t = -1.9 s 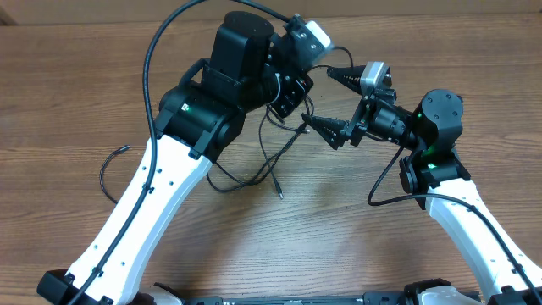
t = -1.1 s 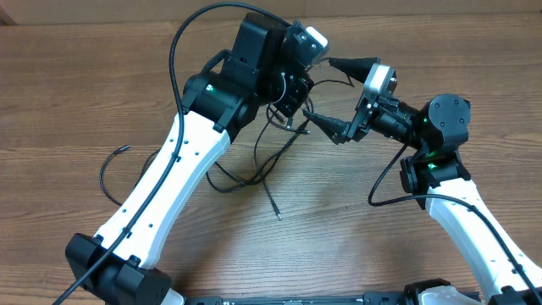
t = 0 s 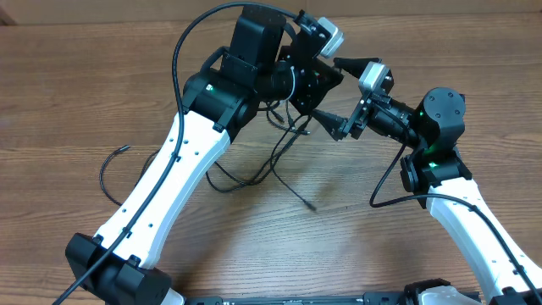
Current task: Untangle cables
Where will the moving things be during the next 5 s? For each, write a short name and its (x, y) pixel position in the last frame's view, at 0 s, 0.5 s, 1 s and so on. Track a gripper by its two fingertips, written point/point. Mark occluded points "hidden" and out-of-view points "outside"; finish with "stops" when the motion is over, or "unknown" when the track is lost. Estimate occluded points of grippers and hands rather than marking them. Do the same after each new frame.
short thin black cable: (300, 116) (303, 110) (307, 103) (312, 103) (317, 103) (319, 101) (315, 104) (314, 107) (312, 110) (307, 110) (295, 105)
robot's left gripper: (342, 77)/(342, 77) (348, 77)/(348, 77) (349, 74)/(350, 74) (349, 72)/(349, 72) (355, 69)/(356, 70) (353, 66)/(353, 66) (323, 55)/(323, 55) (325, 68)/(325, 68) (345, 83)/(345, 83) (350, 86)/(350, 86) (316, 67)/(316, 67)
robot's right gripper: (309, 106)/(334, 64) (312, 101)/(333, 66) (311, 100)/(334, 61) (309, 105)/(331, 64) (316, 93)/(322, 80) (316, 92)/(319, 86) (307, 114)/(327, 70) (307, 111)/(330, 61) (309, 107)/(329, 63) stops

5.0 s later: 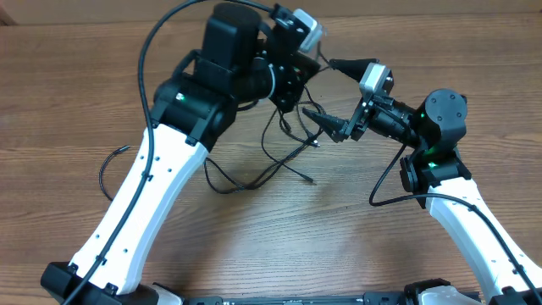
short thin black cable: (295, 105) (296, 107) (305, 115) (311, 117) (313, 116) (313, 115) (312, 113) (313, 114) (316, 116) (318, 116) (321, 112)
robot's left gripper: (316, 67)/(316, 67) (325, 76)/(325, 76) (342, 91)/(343, 91) (350, 88)/(350, 88) (343, 82)/(343, 82) (344, 80)/(344, 80) (346, 76)/(346, 76) (345, 73)/(345, 74) (345, 71)/(345, 71) (348, 69)/(348, 69) (349, 67)/(350, 68)
robot's right gripper: (308, 107)/(331, 63) (308, 107)/(333, 56) (308, 107)/(333, 56) (308, 105)/(333, 59) (312, 98)/(330, 66) (313, 96)/(329, 67) (311, 100)/(332, 63) (314, 95)/(330, 67) (315, 93)/(329, 68) (312, 98)/(332, 64) (320, 85)/(326, 74)

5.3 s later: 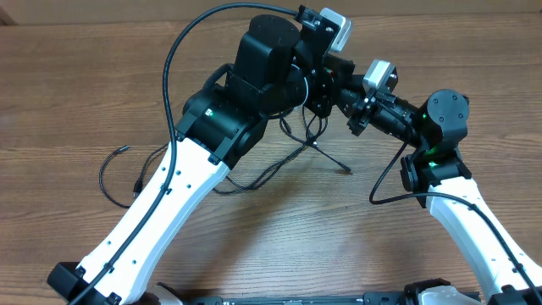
short thin black cable: (322, 110) (323, 108) (332, 106) (338, 106) (347, 105) (368, 91) (381, 67) (363, 41) (359, 43) (412, 58) (460, 74)
long black cable with slim plug: (214, 162) (214, 162) (214, 162) (219, 167) (224, 172) stops
long black USB cable: (244, 145) (244, 145) (244, 145) (249, 153) (254, 161) stops
robot's left gripper: (346, 63)/(351, 67) (308, 41)/(352, 64) (257, 31)/(301, 45) (248, 53)/(291, 69) (240, 74)/(282, 87) (242, 86)/(282, 97) stops
robot's right gripper: (321, 82)/(324, 77) (321, 80)/(321, 80) (337, 62)/(337, 61) (362, 41)/(362, 41) (383, 45)/(383, 45) (411, 17)/(411, 17) outside outside outside outside (535, 22)/outside

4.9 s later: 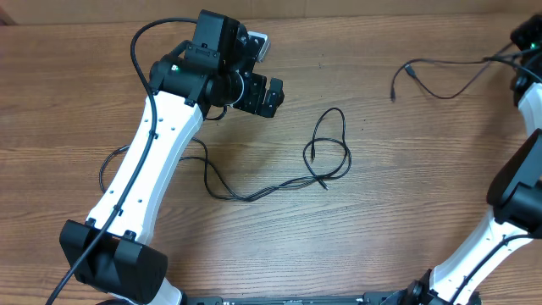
short thin black cable: (457, 72) (469, 81) (469, 89) (473, 90) (473, 90) (473, 90) (473, 90) (473, 89) (474, 82) (475, 73) (475, 68)
robot's right gripper: (539, 21)/outside (537, 36)/outside (535, 84)/outside (520, 106)/outside (476, 118)/(505, 140) (432, 121)/(469, 129) (429, 132)/(467, 140) (431, 123)/(468, 129) (433, 106)/(469, 111) (435, 80)/(471, 85) (436, 69)/(472, 74)

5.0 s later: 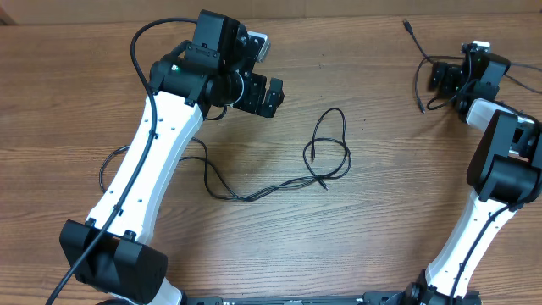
robot's left gripper: (242, 87)/(282, 98) (242, 87)/(282, 98) (242, 87)/(282, 98) (242, 87)/(282, 98) (242, 87)/(282, 98) (242, 87)/(282, 98) (242, 84)/(282, 96) (245, 135)/(280, 158) (240, 169)/(262, 198) (246, 170)/(254, 207) (244, 170)/(244, 207)
robot's right gripper: (436, 69)/(472, 74) (433, 83)/(468, 88) (451, 72)/(493, 80) (430, 92)/(466, 103) (423, 105)/(457, 119) stops

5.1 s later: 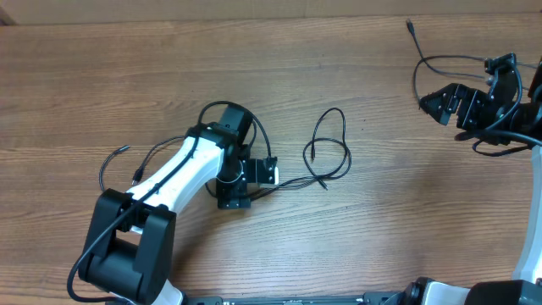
long black cable with slim plug: (224, 172) (224, 172) (224, 172) (224, 171) (224, 169) (224, 167) (224, 165) (224, 162) (225, 162) (231, 155) (237, 147)
long black USB cable: (256, 162) (256, 162) (256, 162) (256, 161) (256, 158) (257, 155) (257, 152) (257, 148) (258, 148) (259, 142) (260, 135)
robot's left gripper: (242, 169)/(243, 206) (243, 155)/(242, 193) (234, 168)/(232, 204) (236, 175)/(233, 204) (237, 176)/(233, 200) (235, 186)/(234, 191) (233, 177)/(233, 185) (238, 168)/(238, 178) (240, 171)/(240, 177) (237, 174)/(237, 175) (248, 152)/(248, 152)

